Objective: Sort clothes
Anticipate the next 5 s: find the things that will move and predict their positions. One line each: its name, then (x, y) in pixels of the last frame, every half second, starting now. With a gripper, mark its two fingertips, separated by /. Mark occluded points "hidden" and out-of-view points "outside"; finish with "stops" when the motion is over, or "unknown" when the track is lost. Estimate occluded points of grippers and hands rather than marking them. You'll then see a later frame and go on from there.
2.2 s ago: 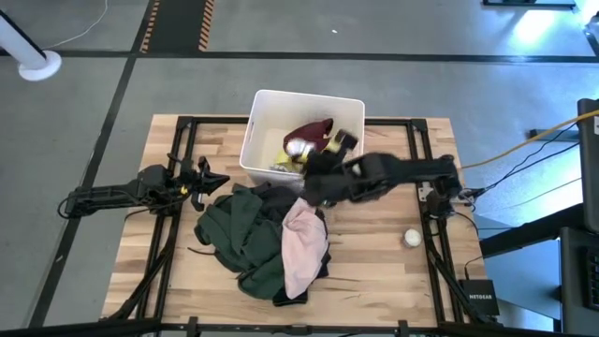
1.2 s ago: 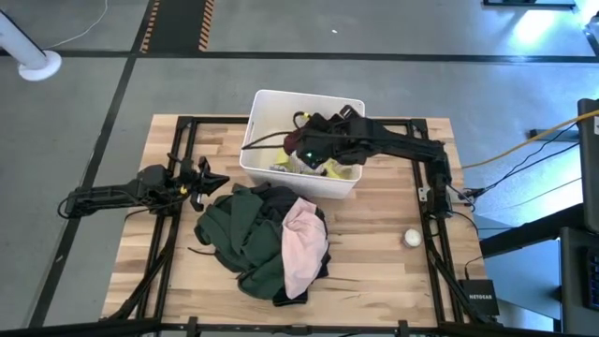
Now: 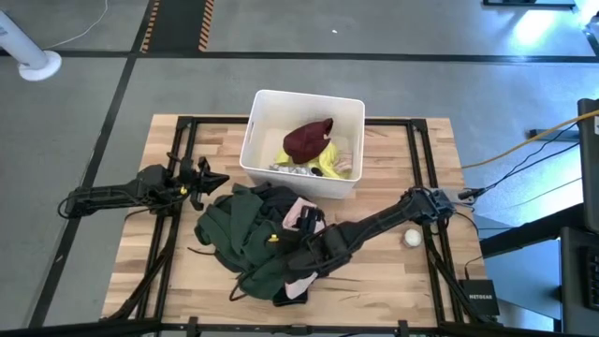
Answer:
pink garment: (302, 245) (303, 220) (303, 195) (304, 173) (311, 163) (316, 155) stops
robot's left gripper: (229, 178)/(229, 178) (229, 178)/(229, 178) (229, 178)/(229, 178) (229, 178)/(229, 178) (230, 180)/(230, 180) (230, 180)/(230, 180) (230, 184)/(230, 184) (217, 172)/(217, 172) (240, 184)/(240, 184) (241, 210)/(241, 210) (256, 193)/(256, 199)
robot's right gripper: (287, 243)/(292, 227) (294, 235)/(294, 234) (296, 215)/(296, 214) (320, 147)/(320, 147) (327, 109)/(328, 108) (312, 130)/(320, 122) (313, 221)/(319, 207) (326, 265)/(334, 254) (317, 267)/(323, 257) (317, 260)/(324, 251) (309, 255)/(316, 246)

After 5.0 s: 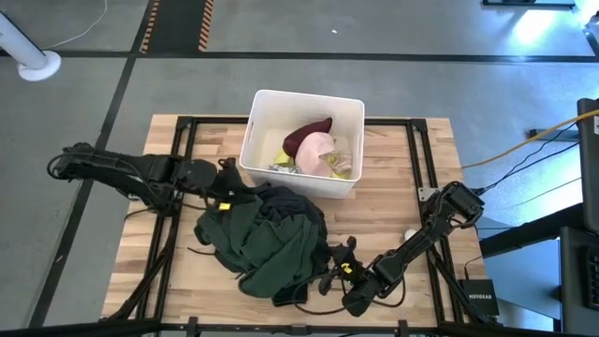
dark green garment: (256, 242) (259, 242) (261, 242) (264, 245) (267, 243) (274, 239) (275, 208) (270, 160) (266, 123) (281, 100) (298, 107)
robot's left gripper: (256, 193)/(256, 199) (228, 212)/(226, 225) (250, 230)/(247, 243) (263, 242)/(259, 255) (265, 233)/(263, 239) (276, 229)/(276, 229) (264, 180)/(264, 180) (245, 115)/(245, 116) (233, 63)/(233, 64) (245, 34)/(246, 35) (303, 62)/(304, 63)

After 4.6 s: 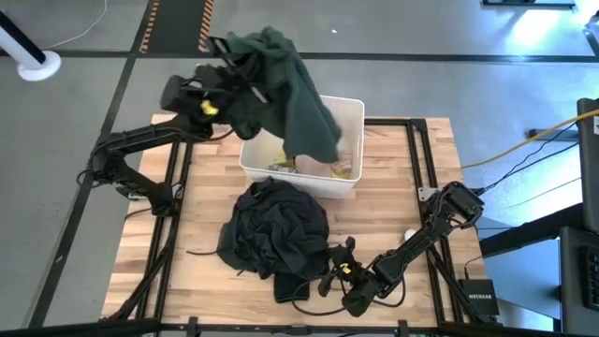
dark green garment: (285, 95) (301, 110) (303, 136) (301, 143) (297, 142) stops
navy garment: (279, 227) (279, 227) (279, 227) (279, 227) (279, 227) (279, 227) (279, 227) (282, 229) (284, 233) (287, 236) (291, 233)
robot's left gripper: (259, 37)/(260, 38) (309, 70)/(310, 70) (310, 108)/(311, 110) (291, 127)/(294, 136) (266, 126)/(270, 138) (256, 178)/(255, 191) (244, 193)/(245, 202) (248, 201)/(250, 214) (258, 212)/(258, 225) (267, 217)/(267, 231) (274, 211)/(274, 220)

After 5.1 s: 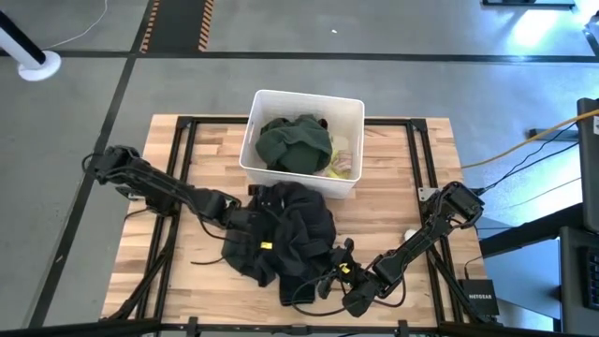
navy garment: (292, 232) (292, 230) (292, 198) (283, 131) (257, 86) (297, 116) (301, 134) stops
robot's left gripper: (277, 211)/(277, 215) (291, 204)/(291, 205) (286, 145)/(287, 146) (256, 60)/(258, 62) (244, 26)/(246, 27) (296, 62)/(298, 64) (298, 118)/(299, 121) (292, 130)/(293, 132) (292, 128)/(293, 133) (283, 119)/(288, 132) (261, 126)/(264, 141)

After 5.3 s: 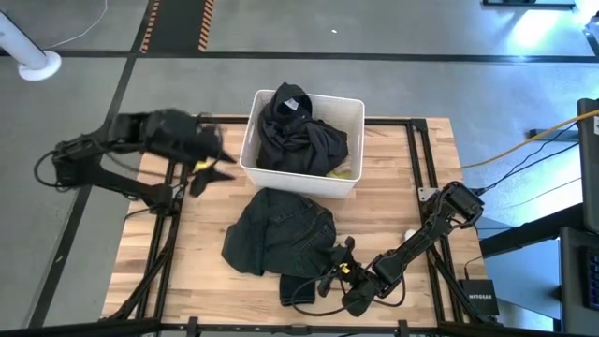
dark denim jeans: (282, 240) (282, 240) (282, 240) (281, 239) (280, 239) (278, 238) (274, 238) (286, 249) (294, 257) (294, 257) (298, 260)
robot's left gripper: (237, 161)/(236, 175) (236, 211)/(234, 223) (237, 223)/(236, 233) (238, 221)/(238, 232) (238, 226)/(239, 235) (243, 225)/(244, 234) (253, 228)/(255, 237) (275, 237)/(274, 247) (287, 248)/(286, 259) (287, 246)/(286, 258) (269, 243)/(269, 256)
robot's right gripper: (308, 257)/(315, 247) (299, 269)/(305, 257) (283, 257)/(288, 244) (309, 250)/(313, 230) (341, 266)/(342, 250) (318, 254)/(315, 242) (291, 252)/(286, 237) (275, 249)/(272, 233) (277, 256)/(272, 239) (282, 254)/(279, 243) (280, 257)/(280, 253)

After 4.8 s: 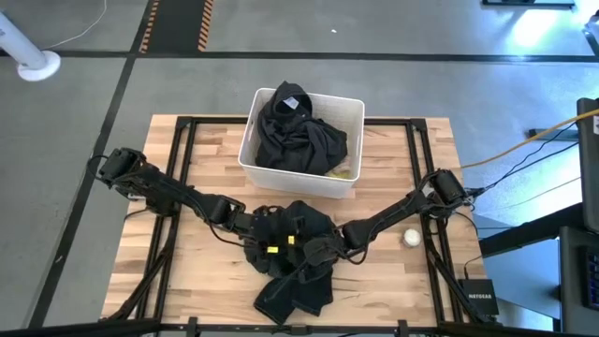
navy garment: (299, 136) (299, 136) (299, 136) (299, 136) (299, 136) (299, 136) (299, 136) (299, 136) (299, 138) (300, 143) (301, 149)
dark denim jeans: (293, 256) (305, 265) (308, 270) (289, 240) (281, 124) (292, 48) (319, 69) (313, 112) (311, 120) (312, 127) (314, 134)
robot's left gripper: (278, 244)/(278, 256) (261, 241)/(260, 254) (249, 223)/(249, 238) (241, 214)/(243, 228) (238, 220)/(239, 235) (234, 226)/(235, 241) (230, 222)/(232, 237) (230, 223)/(232, 238) (234, 214)/(237, 229) (251, 189)/(255, 203) (257, 144)/(263, 158)
robot's right gripper: (280, 252)/(280, 246) (293, 261)/(293, 257) (293, 264)/(293, 261) (284, 203)/(284, 199) (309, 69)/(312, 65) outside (345, 32)/(348, 29) (312, 99)/(314, 96) (293, 124)/(295, 121) (287, 157)/(290, 150) (289, 152)/(293, 136)

